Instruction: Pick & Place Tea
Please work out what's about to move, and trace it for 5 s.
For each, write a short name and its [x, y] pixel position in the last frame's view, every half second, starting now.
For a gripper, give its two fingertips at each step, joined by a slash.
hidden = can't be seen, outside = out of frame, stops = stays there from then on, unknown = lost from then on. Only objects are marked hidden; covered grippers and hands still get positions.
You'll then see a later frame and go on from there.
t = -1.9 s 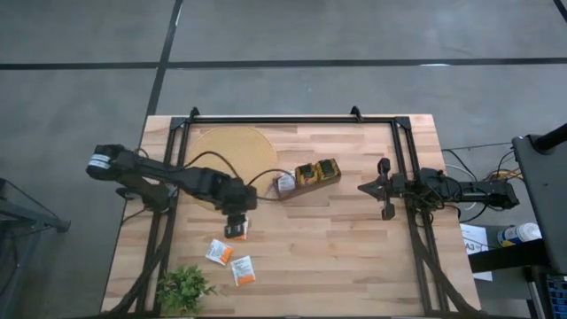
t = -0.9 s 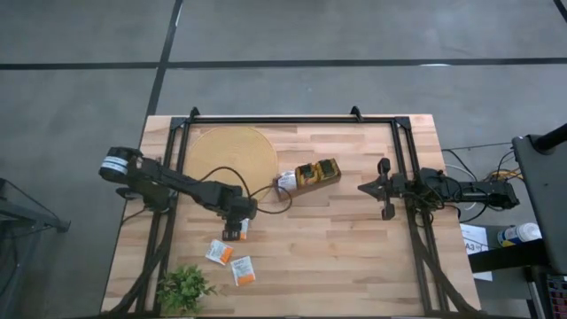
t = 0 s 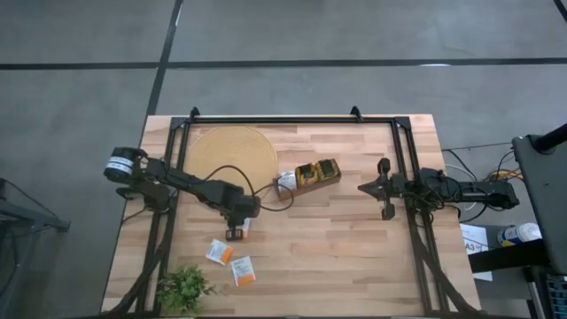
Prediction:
white and orange tea bag: [241, 228] [253, 219] hidden hidden hidden hidden hidden hidden hidden hidden hidden
robot's left gripper: [245, 222]/[245, 223] [256, 212]/[256, 212] [275, 176]/[275, 176] [290, 168]/[290, 168] [288, 170]/[288, 170] [285, 167]/[285, 167] [285, 169]/[286, 170] [285, 166]/[288, 171] [285, 161]/[287, 166] [280, 177]/[280, 178] [293, 195]/[293, 195]

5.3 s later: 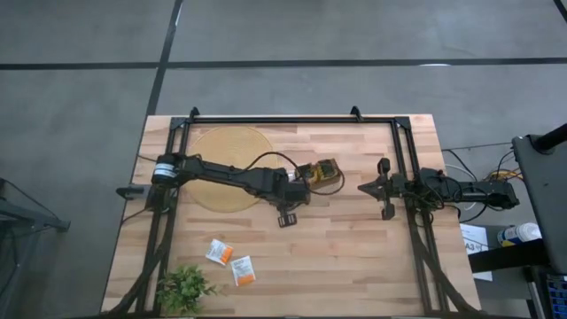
white and orange tea bag: [243, 270] [243, 270] [243, 270] [243, 270] [243, 270] hidden hidden hidden hidden hidden [298, 178]
robot's left gripper: [290, 201]/[290, 201] [269, 232]/[269, 232] [249, 259]/[250, 266] [238, 267]/[237, 282] [243, 259]/[245, 273] [244, 257]/[247, 271] [246, 265]/[246, 266] [249, 248]/[249, 248] [271, 197]/[271, 197] [285, 174]/[285, 174] [295, 171]/[295, 171]

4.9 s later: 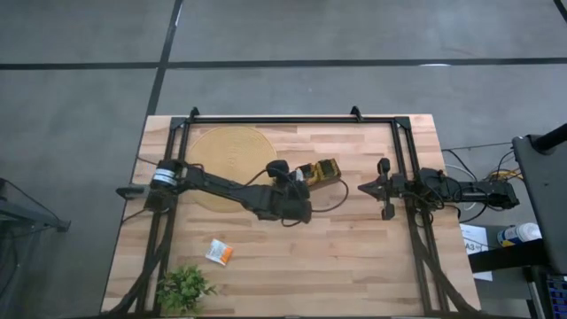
robot's left gripper: [295, 172]/[295, 172] [300, 172]/[300, 172] [292, 172]/[292, 172] [287, 171]/[287, 171] [289, 176]/[290, 177] [291, 172]/[292, 174] [288, 174]/[290, 177] [285, 170]/[287, 174] [291, 193]/[293, 198] [295, 184]/[296, 189] [297, 182]/[297, 182]

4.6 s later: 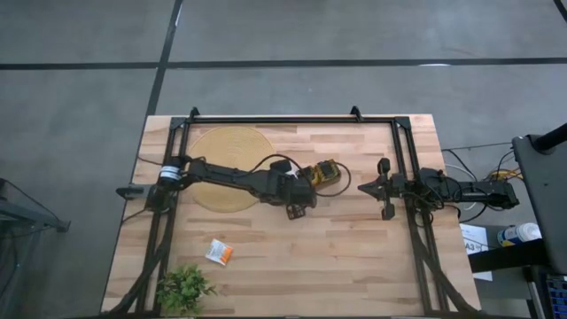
robot's left gripper: [296, 184]/[297, 188] [297, 182]/[297, 182] [295, 187]/[295, 187] [295, 190]/[295, 190] [298, 195]/[298, 195] [295, 187]/[295, 187] [292, 181]/[292, 181] [290, 186]/[291, 187] [258, 200]/[265, 210] [223, 223]/[233, 232] [210, 244]/[219, 252]

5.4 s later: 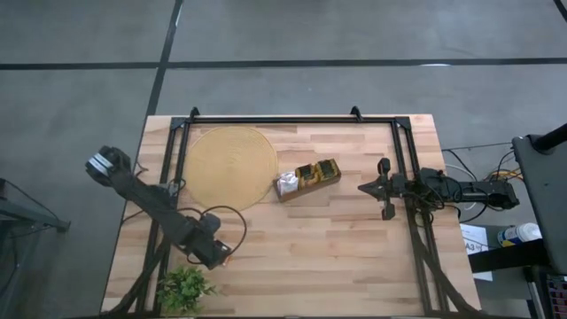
white and orange tea bag: [219, 252] [219, 252] [219, 250] [219, 247] [225, 239] [245, 221] hidden hidden [291, 180] stops
robot's left gripper: [208, 245]/[218, 252] [210, 247]/[220, 254] [212, 251]/[219, 256] [214, 252]/[214, 252] [217, 240]/[217, 240] [246, 215]/[246, 215] [277, 195]/[277, 195] [290, 182]/[290, 182] [288, 179]/[288, 179] [284, 178]/[284, 178] [284, 180]/[284, 180]

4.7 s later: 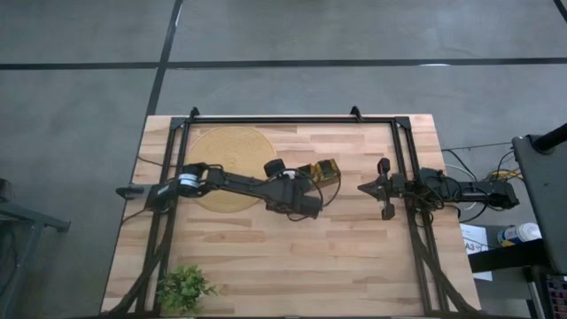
robot's left gripper: [285, 177]/[285, 177] [284, 180]/[284, 180] [284, 179]/[285, 184] [283, 174]/[285, 182] [286, 193]/[287, 201] [290, 197]/[290, 197] [294, 196]/[294, 196] [294, 191]/[294, 191] [294, 190]/[294, 190] [294, 191]/[294, 191] [286, 178]/[286, 178]

